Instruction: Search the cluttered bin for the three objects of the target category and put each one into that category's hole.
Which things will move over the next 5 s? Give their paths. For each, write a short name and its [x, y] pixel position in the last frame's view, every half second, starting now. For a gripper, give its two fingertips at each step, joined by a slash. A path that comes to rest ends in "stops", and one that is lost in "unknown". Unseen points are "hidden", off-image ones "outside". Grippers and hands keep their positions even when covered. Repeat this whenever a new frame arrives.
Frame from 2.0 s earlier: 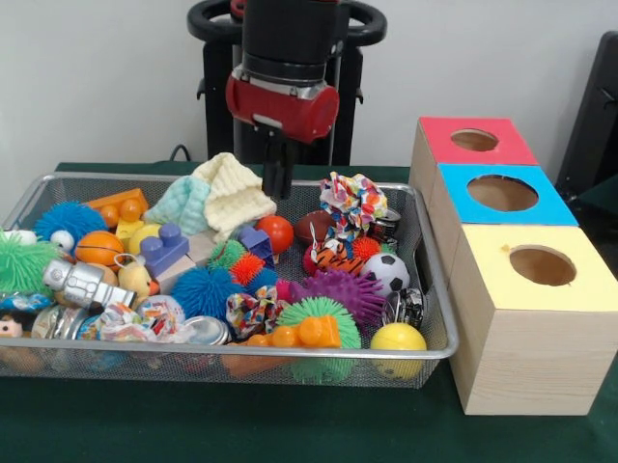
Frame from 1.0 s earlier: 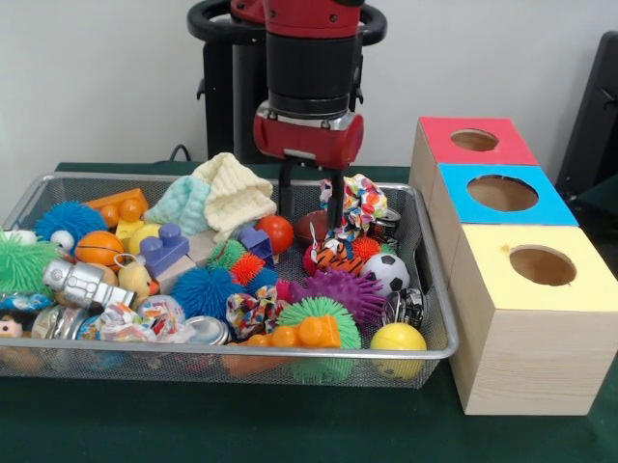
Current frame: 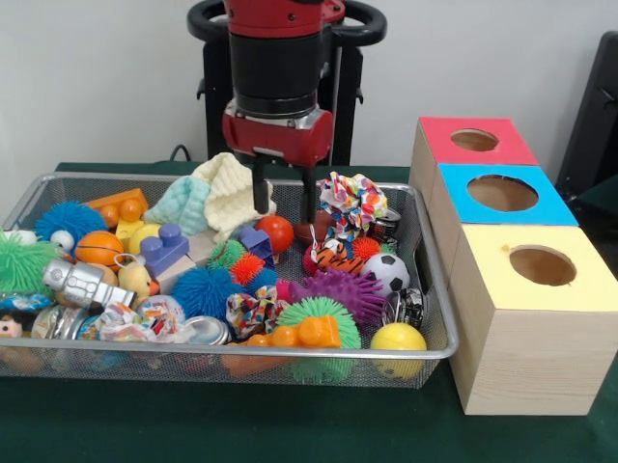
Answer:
gripper: [286, 219]/[252, 211] [238, 191]/[204, 182] [161, 196]/[126, 184] [80, 233]/[46, 219] [76, 259]/[44, 244] [86, 281]/[54, 267] [58, 295]/[25, 280] [38, 296]/[5, 280] [31, 312]/outside [32, 340]/outside [33, 339]/[2, 322]

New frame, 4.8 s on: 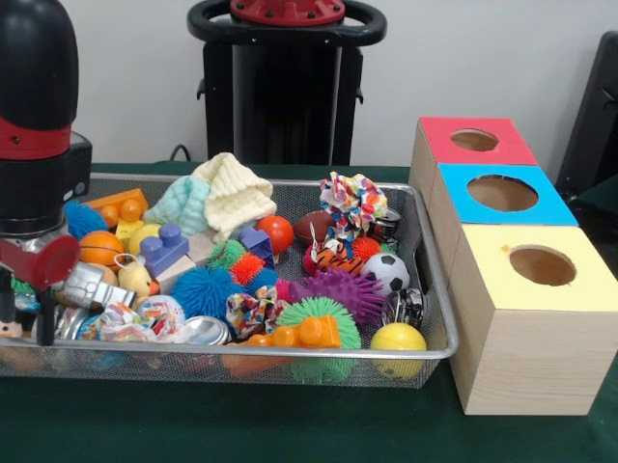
crushed clear plastic bottle with blue label: [23, 307] [23, 307] [23, 307] [23, 305] [25, 291] [26, 291] [40, 293] [51, 294] stops
green spiky ball with eyes: [14, 266] [14, 266] [14, 266] [14, 265] [12, 254] [14, 251] [18, 262] [21, 274] stops
silver toy robot: [90, 287] [90, 287] [90, 287] [90, 287] [102, 284] [105, 283] [126, 276] [146, 269] [155, 263] [158, 261] [152, 266]
gripper: [33, 339]/[2, 323] [33, 338]/[2, 322] [33, 338]/[2, 321] [35, 332]/[5, 315] [58, 316]/[30, 301] [63, 314]/[34, 299] [86, 294]/[58, 279] [108, 286]/[82, 272] [128, 265]/[103, 251] [137, 244]/[112, 230] [113, 255]/[87, 240]

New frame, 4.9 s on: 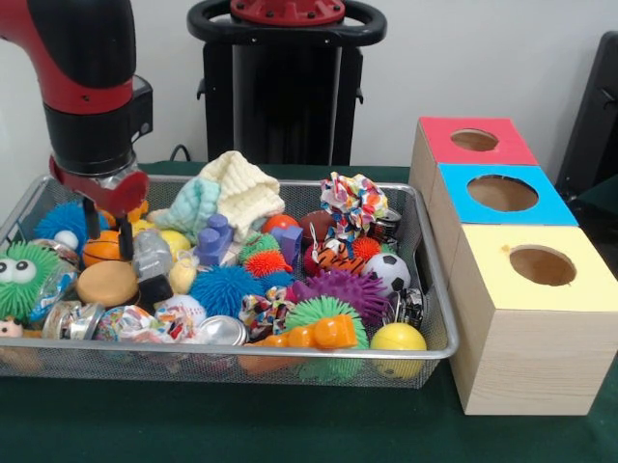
crushed clear plastic bottle with blue label: [53, 294] [51, 294] [49, 294] [51, 294] [54, 293] [52, 291] [47, 290] [42, 282] [54, 254] [79, 209] [89, 200]
green spiky ball with eyes: [21, 279] [20, 279] [20, 279] [20, 279] [20, 280] [18, 279] [18, 279] [20, 278] [50, 260] [101, 229] [94, 226]
gripper: [119, 252]/[93, 237] [71, 275]/[43, 258] [62, 277]/[34, 260] [71, 280]/[43, 264] [79, 285]/[52, 269] [67, 286]/[41, 271] [63, 284]/[44, 272] [57, 279]/[52, 276] [70, 246]/[64, 243] [98, 196]/[91, 193] [101, 189]/[95, 186]

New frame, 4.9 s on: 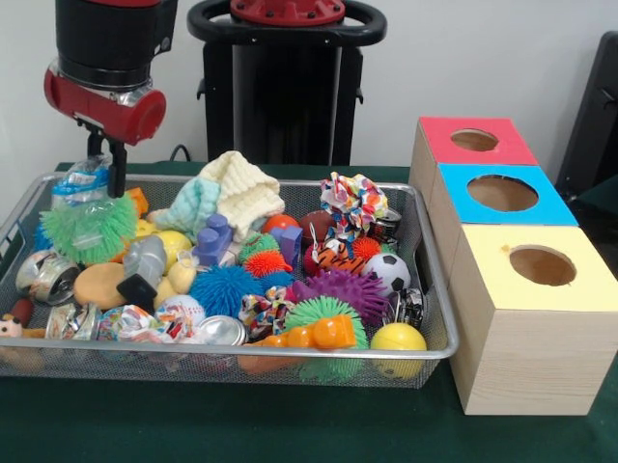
crushed clear plastic bottle with blue label: [83, 199] [115, 206] [174, 209] [194, 213] [195, 250] [191, 261] stops
green spiky ball with eyes: [89, 226] [115, 230] [150, 225] [164, 223] [154, 226] [168, 225] stops
gripper: [100, 189]/[93, 186] [128, 195]/[122, 192] [181, 195]/[175, 193] [203, 199]/[198, 196] [207, 207]/[176, 192] [209, 200]/[178, 185] [196, 206]/[166, 190] [165, 229]/[138, 211] [167, 245]/[143, 225] [181, 255]/[159, 235] [184, 266]/[164, 245]

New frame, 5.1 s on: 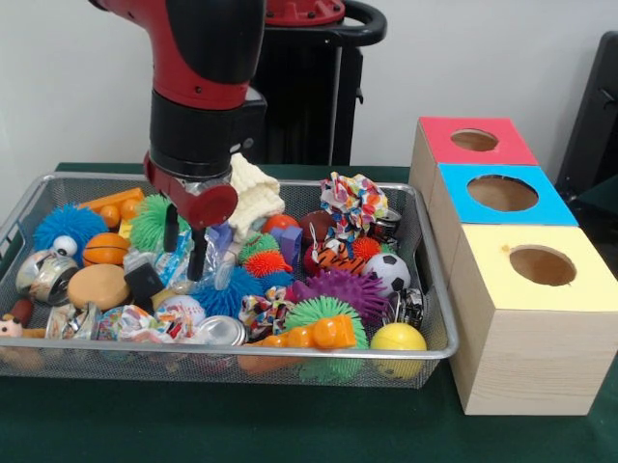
crushed clear plastic bottle with blue label: [192, 261] [195, 267] [212, 273] [219, 265] [235, 258] stops
gripper: [185, 270]/[165, 248] [194, 291]/[174, 269] [215, 297]/[194, 275] [240, 293]/[218, 272] [265, 280]/[242, 260] [263, 277]/[241, 257] [316, 248]/[294, 227] [352, 231]/[333, 210] [234, 228]/[219, 204] [168, 215]/[160, 189] [124, 236]/[112, 211]

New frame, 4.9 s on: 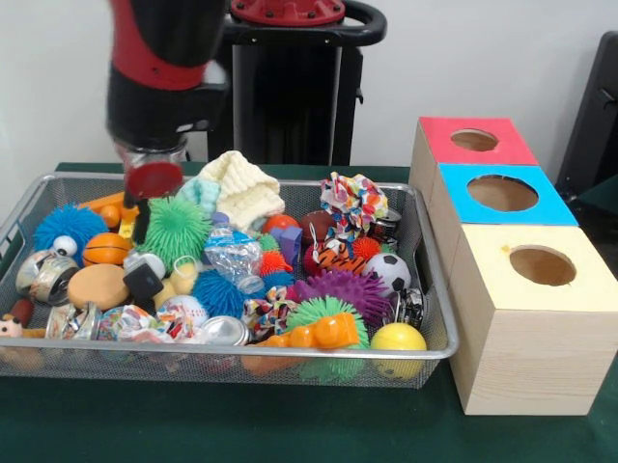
green spiky ball with eyes: [172, 231] [174, 231] [157, 245] [148, 252] stops
silver toy robot: [144, 275] [151, 284] [157, 284] stops
gripper: [138, 226]/[129, 200] [127, 263]/[100, 248] [166, 268]/[130, 262] [252, 268]/[213, 268] [295, 270]/[256, 273] [290, 261]/[253, 267] [282, 243]/[247, 250] [280, 236]/[246, 244] [271, 227]/[238, 236] [250, 237]/[216, 245] [229, 250]/[193, 258]

